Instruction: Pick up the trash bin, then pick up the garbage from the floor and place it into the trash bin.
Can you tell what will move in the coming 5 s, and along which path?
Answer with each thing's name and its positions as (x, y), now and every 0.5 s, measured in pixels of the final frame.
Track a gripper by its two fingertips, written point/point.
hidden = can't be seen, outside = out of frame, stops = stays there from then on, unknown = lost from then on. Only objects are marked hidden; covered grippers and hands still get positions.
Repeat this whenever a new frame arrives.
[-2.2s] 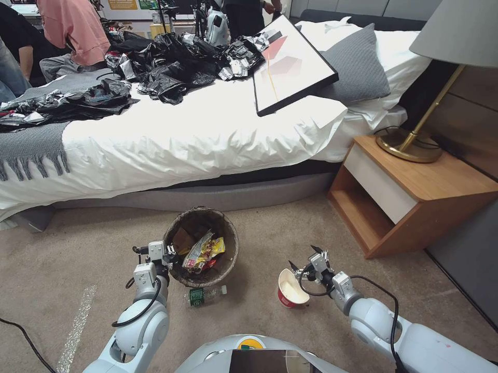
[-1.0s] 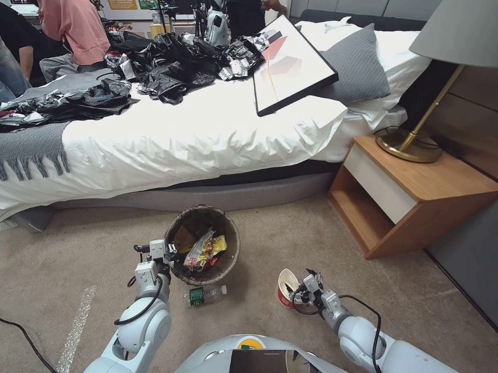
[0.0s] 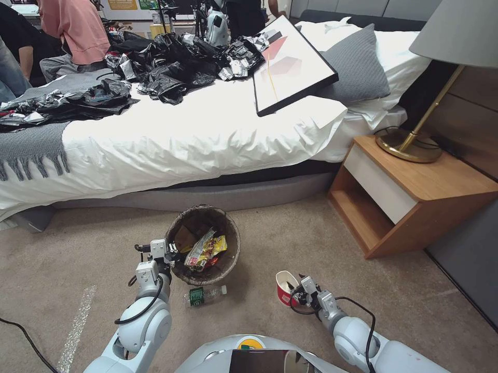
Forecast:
red paper noodle bowl: (290, 288) (292, 287) (293, 279) (293, 244) (291, 202) (270, 172) (231, 180) (213, 199) (210, 217) (211, 229) (212, 256)
robot's right gripper: (301, 278)/(289, 285) (294, 281)/(294, 281) (294, 274)/(294, 274) (295, 239)/(295, 239) (298, 195)/(298, 195) (286, 166)/(286, 166) (251, 161)/(251, 161) (225, 177)/(225, 178) (215, 206)/(215, 206) (218, 210)/(213, 214) (224, 205)/(205, 222)

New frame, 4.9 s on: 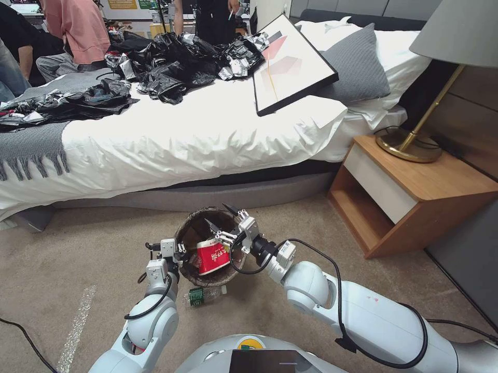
clear plastic bottle with green label: (205, 295) (205, 295) (205, 295) (205, 295) (206, 295) (211, 293) (226, 288) (244, 286) (260, 287) (276, 290) (286, 293)
crushed red paper noodle bowl: hidden hidden hidden hidden hidden hidden (173, 302) (189, 294) (202, 289) (217, 284) (227, 282)
robot's right gripper: (221, 206)/(207, 219) (230, 201)/(204, 224) (289, 169)/(259, 178) (318, 193)/(289, 196) (317, 202)/(288, 206) (315, 202)/(286, 206) (315, 201)/(286, 205) stops

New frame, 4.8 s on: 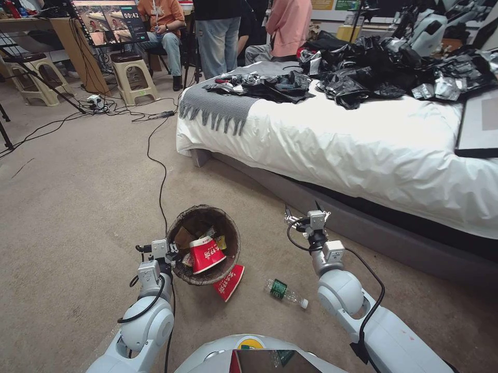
robot's right gripper: (315, 200)/(286, 203) (318, 197)/(289, 203) (308, 209)/(286, 222) (297, 236)/(279, 256) (287, 255)/(273, 277) (285, 266)/(271, 288) (283, 274)/(269, 296) (282, 276)/(268, 297) (281, 279)/(268, 300) (283, 280)/(270, 301) (280, 284)/(272, 297)

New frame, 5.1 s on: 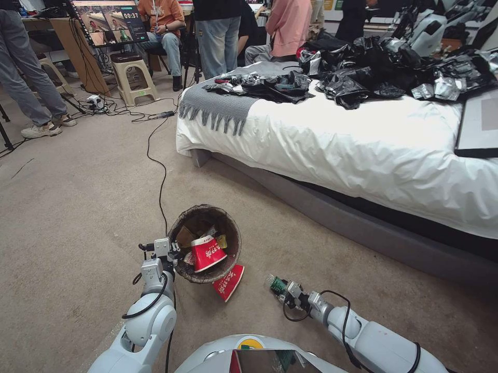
clear plastic bottle with green label: (284, 291) (286, 270) (279, 235) (257, 210) (235, 186) (224, 207) (216, 220) (218, 223) (221, 239) stops
robot's right gripper: (278, 285)/(273, 294) (278, 276)/(274, 282) (283, 212)/(276, 215) (271, 167)/(263, 170) (231, 177)/(223, 183) (216, 199)/(208, 206) (210, 213)/(203, 220) (216, 206)/(199, 221) (218, 202)/(194, 224) (238, 176)/(211, 191) (311, 168)/(282, 172)

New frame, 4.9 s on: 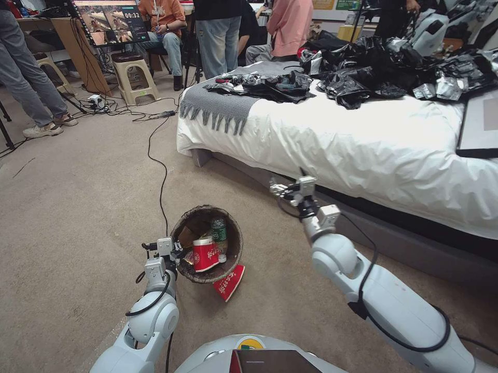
crushed red paper noodle bowl: (227, 282) (227, 282) (232, 281) (247, 280) (267, 281) stops
robot's right gripper: (298, 166)/(270, 171) (329, 192)/(300, 193) (323, 196)/(295, 198) (320, 197)/(292, 199) (319, 194)/(291, 196) (317, 198)/(290, 201) (313, 203)/(287, 207) (280, 233)/(257, 233) (268, 241)/(245, 239) (269, 252)/(246, 248) (274, 261)/(251, 257)

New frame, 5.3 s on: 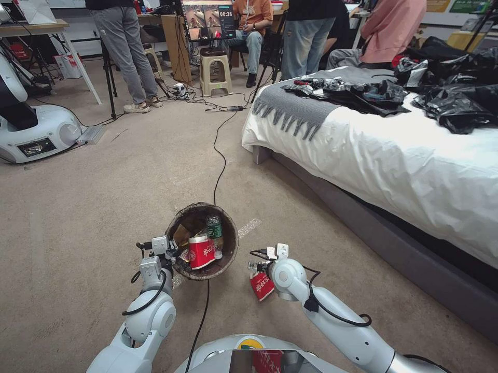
crushed red paper noodle bowl: (266, 281) (265, 281) (264, 281) (265, 280) (268, 278) (268, 272) (289, 224) (279, 170) (239, 157) (217, 182) (201, 213)
robot's right gripper: (274, 262)/(251, 258) (273, 265)/(250, 261) (270, 272)/(247, 268) (263, 272)/(247, 269) (263, 269)/(259, 268) (262, 267)/(261, 267) (261, 265)/(261, 265) (292, 197)/(291, 196) (262, 152)/(262, 152) (213, 184)/(212, 185) (205, 217)/(205, 217)

